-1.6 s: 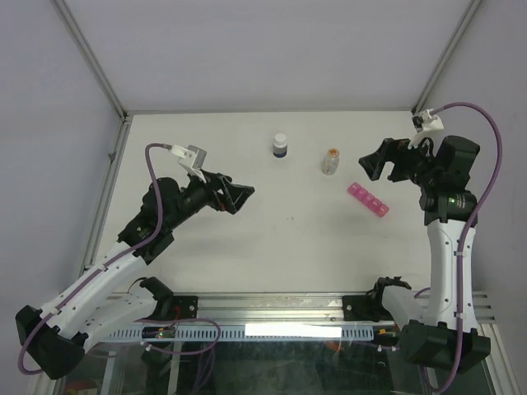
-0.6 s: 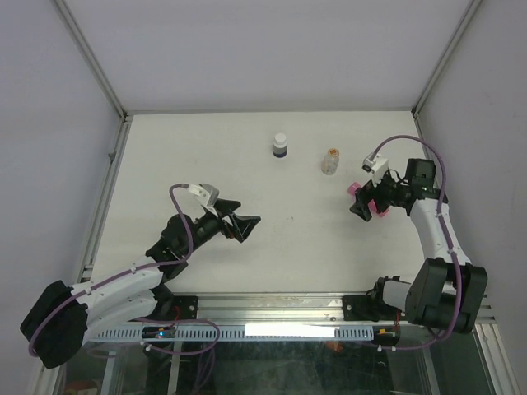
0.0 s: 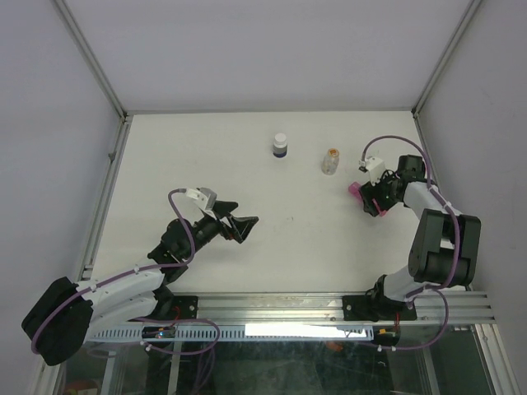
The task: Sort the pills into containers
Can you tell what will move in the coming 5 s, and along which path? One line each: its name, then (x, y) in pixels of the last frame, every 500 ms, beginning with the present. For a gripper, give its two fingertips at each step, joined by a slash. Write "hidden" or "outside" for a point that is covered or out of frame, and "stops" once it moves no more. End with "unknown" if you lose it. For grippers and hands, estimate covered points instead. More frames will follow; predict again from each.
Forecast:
pink pill organizer: (368, 200) (369, 199) (370, 197) (369, 197) (361, 200) (339, 209) (331, 215) (326, 219) stops
robot's left gripper: (237, 203)/(257, 216) (238, 203)/(257, 217) (239, 203)/(258, 218) (239, 203)/(257, 217) (238, 203)/(256, 218) (238, 206)/(255, 221) (240, 211)/(255, 223) (240, 213)/(256, 224) (247, 217)/(261, 233) (267, 213)/(279, 238) (276, 221)/(285, 246)
robot's right gripper: (364, 208)/(377, 198) (364, 206)/(375, 198) (362, 205)/(367, 199) (370, 203)/(383, 194) (372, 205)/(376, 201) (348, 213)/(350, 208) (333, 219)/(333, 211) (331, 229)/(331, 216) (327, 232)/(329, 207) (331, 228)/(330, 204) (324, 231)/(322, 209)

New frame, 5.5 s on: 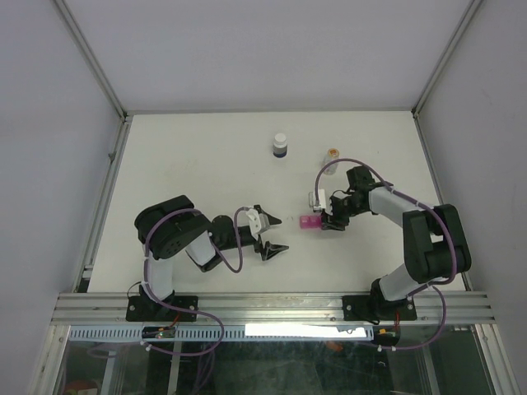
pink pill organizer: (324, 221) (313, 236) (310, 239) stops
robot's left gripper: (282, 222)/(288, 246) (288, 226)/(295, 251) (297, 224)/(302, 244) (300, 228)/(304, 245) (302, 234)/(304, 244) (304, 235)/(306, 244) (304, 235)/(305, 245) (304, 235)/(305, 245) (304, 235)/(305, 245) (297, 230)/(302, 250) (290, 209)/(299, 227)
robot's right gripper: (321, 227)/(320, 216) (313, 241)/(310, 230) (308, 244)/(306, 234) (308, 243)/(306, 233) (309, 243)/(307, 232) (310, 243)/(309, 233) (312, 240)/(311, 226) (312, 224)/(313, 215) (311, 221)/(313, 214) (318, 211)/(322, 198) (326, 184)/(333, 174)

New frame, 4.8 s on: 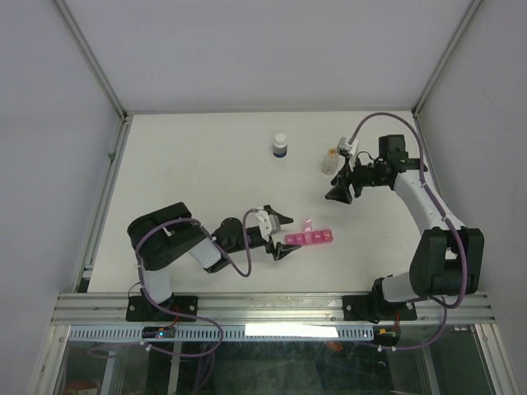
clear pill bottle: (330, 162) (330, 162) (330, 162) (330, 162) hidden (296, 180) (276, 202) (284, 203) (286, 200) (286, 200) (293, 208)
orange bottle cap: (333, 153) (333, 153) (333, 153) (333, 153) hidden hidden (259, 197) (271, 196) (271, 194) (272, 193) (280, 205)
robot's left gripper: (293, 222)/(300, 244) (289, 181)/(300, 194) (312, 146)/(330, 156) (323, 153)/(342, 163) (328, 157)/(337, 161) (290, 169)/(300, 174) (267, 199)/(274, 201) (281, 202)/(288, 202) (281, 198)/(288, 197) (280, 199)/(289, 198) (259, 205)/(274, 227)
robot's right gripper: (325, 196)/(330, 183) (334, 173)/(343, 166) (362, 167)/(373, 164) (363, 167)/(373, 165) (362, 169)/(371, 166) (332, 195)/(340, 172) (303, 206)/(304, 174) (287, 217)/(289, 188) (280, 212)/(283, 191) (281, 211)/(282, 195) (291, 219)/(290, 203)

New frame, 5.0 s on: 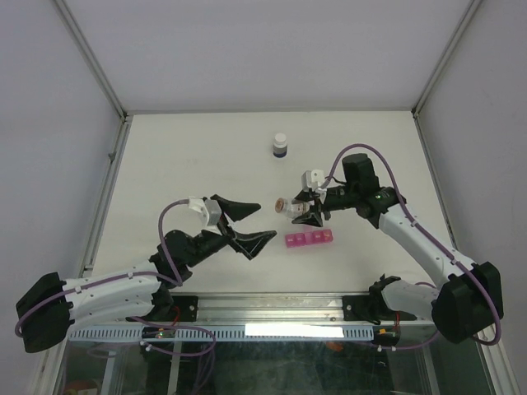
clear pill bottle: (294, 208) (296, 218) (295, 222) (295, 222) (295, 221) (294, 217) (294, 218) stops
orange bottle cap: (281, 206) (282, 218) stops
robot's left gripper: (260, 206)/(275, 230) (274, 213)/(285, 240) (279, 214)/(286, 235) (282, 213)/(289, 230) (284, 217)/(287, 224) (277, 208)/(288, 212) (257, 208)/(272, 235) (275, 206)/(284, 231) (281, 216)/(284, 226) (281, 214)/(286, 220) (271, 204)/(286, 220)
robot's right gripper: (291, 220)/(290, 204) (294, 230)/(291, 213) (293, 232)/(289, 216) (293, 233)/(290, 216) (294, 233)/(291, 217) (292, 224)/(291, 208) (293, 230)/(291, 214) stops

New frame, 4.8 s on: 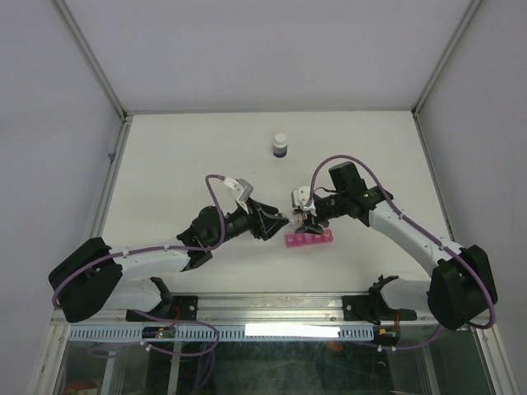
robot's left gripper: (278, 210)/(287, 219) (261, 196)/(277, 220) (273, 211)/(281, 236) (281, 216)/(285, 229) (282, 218)/(286, 225) (279, 215)/(285, 221) (258, 210)/(271, 231) (269, 209)/(279, 240) (277, 210)/(284, 235) (280, 213)/(285, 229) (281, 216)/(285, 227)

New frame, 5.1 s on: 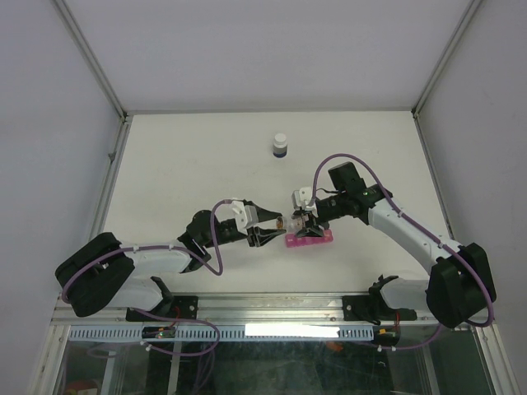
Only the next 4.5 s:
clear pill bottle: (295, 223) (294, 220) (294, 217) (296, 218) (300, 212) (319, 175) (331, 158) (327, 164) (323, 178) (318, 192)
orange bottle cap: (280, 223) (278, 219) (278, 216) (273, 212) hidden hidden hidden hidden hidden (236, 205)
robot's left gripper: (282, 216)/(285, 227) (278, 214)/(283, 221) (274, 214)/(280, 215) (272, 212)/(277, 211) (256, 211)/(262, 209) (233, 204)/(240, 200) (225, 206)/(240, 197) (230, 203)/(251, 195) (245, 192)/(258, 199) (249, 207)/(258, 218)
robot's right gripper: (294, 235)/(291, 220) (293, 232)/(290, 217) (291, 229)/(289, 214) (293, 229)/(291, 214) (297, 225)/(295, 210) (311, 187)/(318, 175) (318, 167)/(325, 160) (315, 175)/(320, 164) (312, 186)/(315, 172) (312, 205)/(313, 189)

